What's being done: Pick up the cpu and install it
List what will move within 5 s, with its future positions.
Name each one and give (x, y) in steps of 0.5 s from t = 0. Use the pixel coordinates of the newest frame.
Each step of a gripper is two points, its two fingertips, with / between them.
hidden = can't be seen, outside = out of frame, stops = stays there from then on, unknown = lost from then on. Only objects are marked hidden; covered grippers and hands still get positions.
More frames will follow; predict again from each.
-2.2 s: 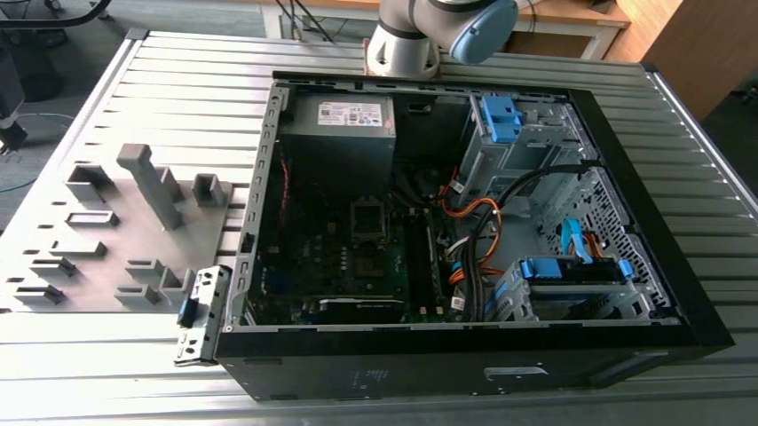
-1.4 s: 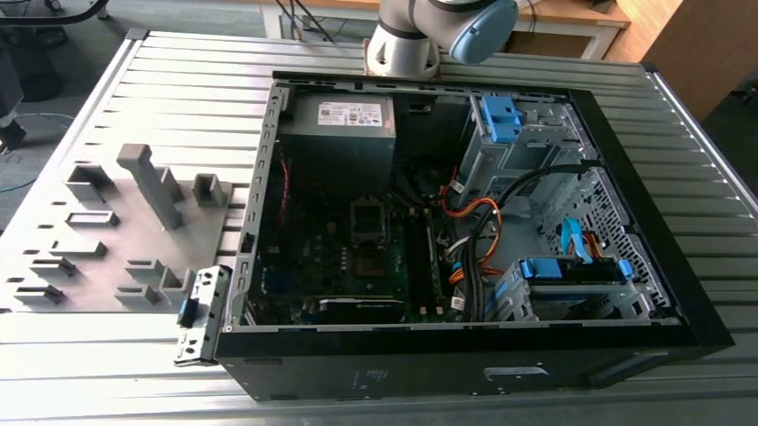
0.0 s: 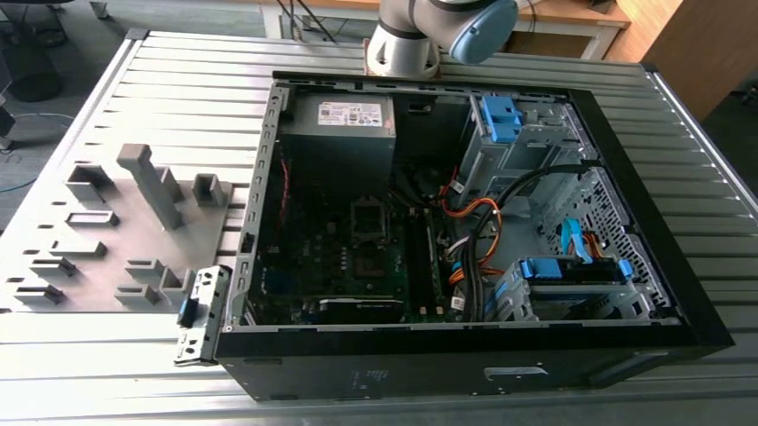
silver square CPU chip: hidden hidden hidden hidden (1, 130) (8, 130) (16, 130) (26, 130) (42, 131) (58, 131) (75, 131)
gripper: (8, 141)/outside (8, 141)/outside (11, 141)/outside (16, 141)/outside (24, 141)/outside (33, 141)/outside (43, 141)/(2, 140) (54, 141)/(13, 140) (65, 141)/(24, 140) (79, 141)/(39, 140) (97, 141)/(56, 141)

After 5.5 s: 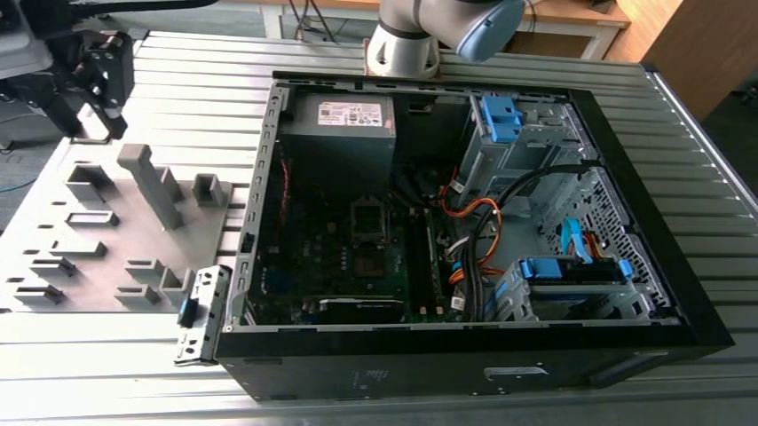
silver square CPU chip: (91, 131) (112, 132) (132, 133) (152, 134) (173, 134) (194, 134) (215, 135) (239, 136) (259, 136) (279, 137) (300, 138)
gripper: (116, 141)/(76, 141) (135, 141)/(95, 141) (155, 141)/(115, 141) (175, 141)/(136, 141) (197, 141)/(158, 141) (219, 141)/(180, 141) (240, 141)/(202, 141) (261, 142)/(222, 141) (280, 142)/(243, 141) (301, 142)/(263, 141) (322, 142)/(284, 141)

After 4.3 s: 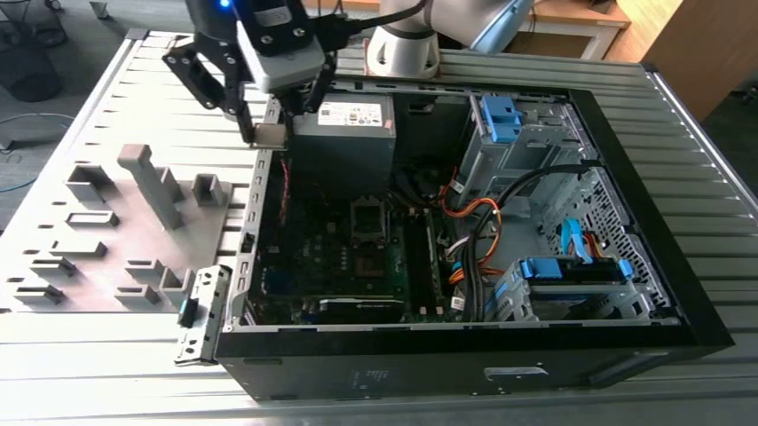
silver square CPU chip: (270, 136) (292, 138) (311, 139) (329, 139) (346, 140) (363, 140) (380, 141) (382, 143) (383, 144) stops
gripper: (293, 142)/(255, 141) (313, 142)/(276, 141) (334, 142)/(297, 141) (353, 142)/(316, 141) (371, 142)/(335, 142) (389, 142)/(352, 142) (402, 142)/(366, 142) (405, 142)/(369, 142) (405, 142)/(369, 142) (406, 146)/(369, 146) (406, 151)/(369, 151)

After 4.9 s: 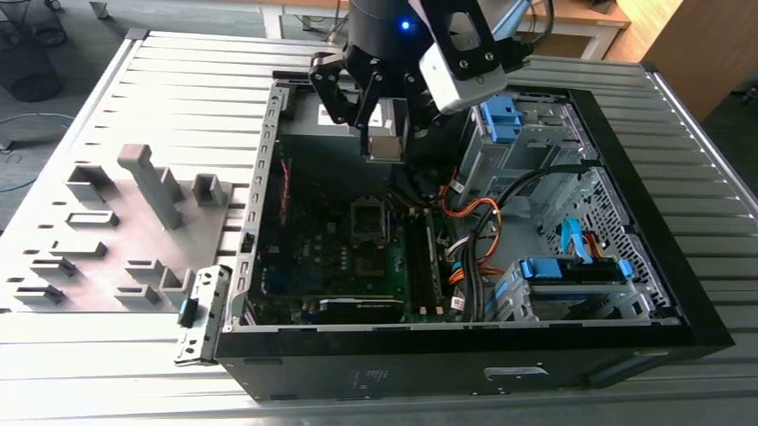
silver square CPU chip: (385, 149) (385, 152) (387, 154) (390, 155) (390, 155) (390, 156) (388, 159) (385, 163) (383, 167) (382, 171) (381, 174)
gripper: (406, 150)/(369, 150) (407, 154)/(370, 154) (408, 156)/(371, 156) (412, 157)/(375, 157) (412, 158)/(375, 158) (412, 158)/(375, 158) (411, 160)/(374, 160) (406, 165)/(370, 165) (404, 169)/(369, 169) (403, 173)/(368, 173) (402, 176)/(367, 176)

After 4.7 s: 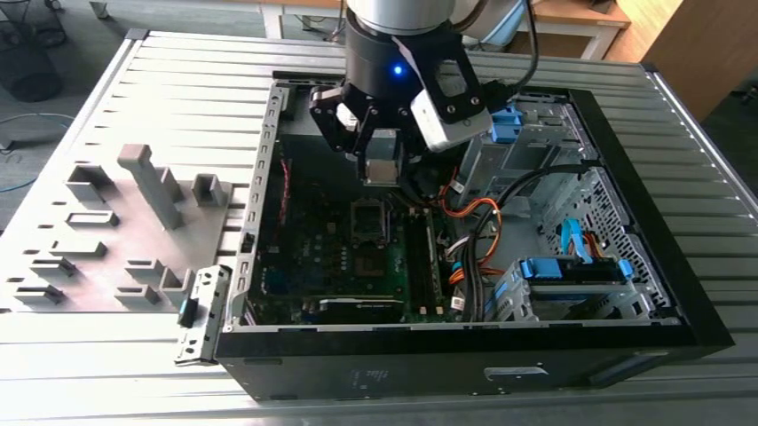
silver square CPU chip: (381, 173) (381, 174) (381, 175) (381, 175) (380, 179) (378, 184) (377, 190) (376, 197) (376, 203) (375, 209) (374, 214)
gripper: (403, 174)/(368, 174) (402, 176)/(367, 176) (402, 176)/(367, 176) (402, 176)/(367, 176) (401, 178)/(367, 178) (399, 184)/(365, 184) (398, 194)/(365, 194) (398, 200)/(364, 200) (397, 206)/(364, 206) (396, 211)/(364, 211) (395, 216)/(363, 216)

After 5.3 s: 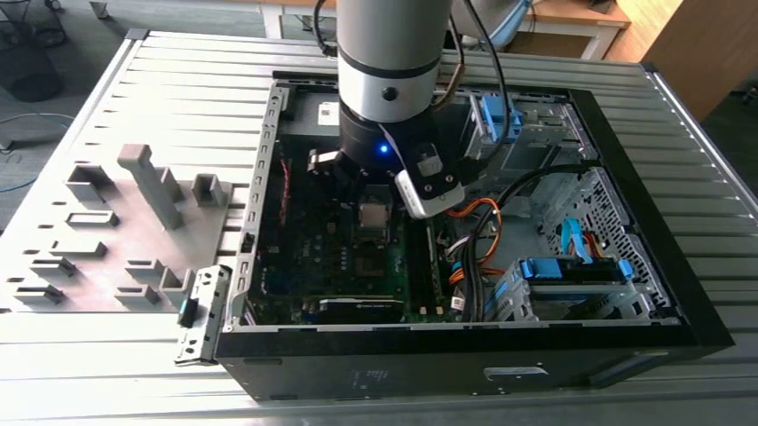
silver square CPU chip: (373, 217) (372, 219) (372, 220) (371, 222) (370, 226) (369, 228) (368, 230) (368, 230) (368, 232) (368, 236) (368, 240)
gripper: (394, 219)/(363, 219) (394, 221)/(362, 221) (393, 222)/(362, 222) (392, 225)/(361, 225) (391, 228)/(360, 228) (390, 231)/(360, 232) (390, 232)/(360, 233) (390, 232)/(360, 233) (390, 232)/(360, 233) (390, 237)/(360, 238) (390, 242)/(360, 243)

